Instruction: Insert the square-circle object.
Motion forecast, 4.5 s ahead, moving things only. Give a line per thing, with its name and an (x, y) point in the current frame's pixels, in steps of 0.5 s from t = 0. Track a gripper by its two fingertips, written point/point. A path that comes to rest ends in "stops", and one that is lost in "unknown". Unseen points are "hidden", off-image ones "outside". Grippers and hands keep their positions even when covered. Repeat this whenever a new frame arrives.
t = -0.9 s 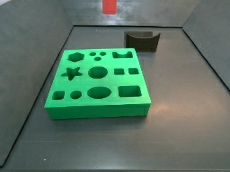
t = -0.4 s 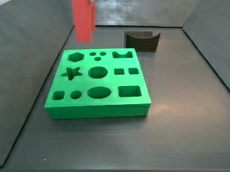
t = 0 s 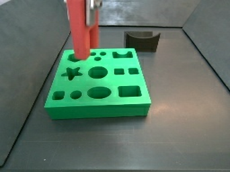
red square-circle peg: (83, 24) (85, 45) (77, 62) (69, 66) (63, 71) (62, 75) (62, 77) (62, 83) (64, 89) (64, 93)
gripper: (92, 23)/(72, 18) (88, 48)/(75, 40) (75, 68)/(68, 58) (58, 72)/(58, 60) (51, 79)/(56, 67) (50, 80)/(56, 68) (49, 83)/(54, 71) (52, 88)/(57, 76) (54, 96)/(58, 84) (55, 100)/(59, 88)

